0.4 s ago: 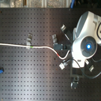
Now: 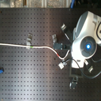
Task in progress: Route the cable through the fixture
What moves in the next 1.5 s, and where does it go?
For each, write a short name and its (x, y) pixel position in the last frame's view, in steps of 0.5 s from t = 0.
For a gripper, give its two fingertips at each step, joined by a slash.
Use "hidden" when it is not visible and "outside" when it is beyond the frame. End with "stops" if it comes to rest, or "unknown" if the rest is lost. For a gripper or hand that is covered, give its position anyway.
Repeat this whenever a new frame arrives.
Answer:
robot's right gripper: (72, 49)/(72, 48) (74, 50)/(74, 49) (78, 47)/(78, 46) (75, 45)/(75, 44)

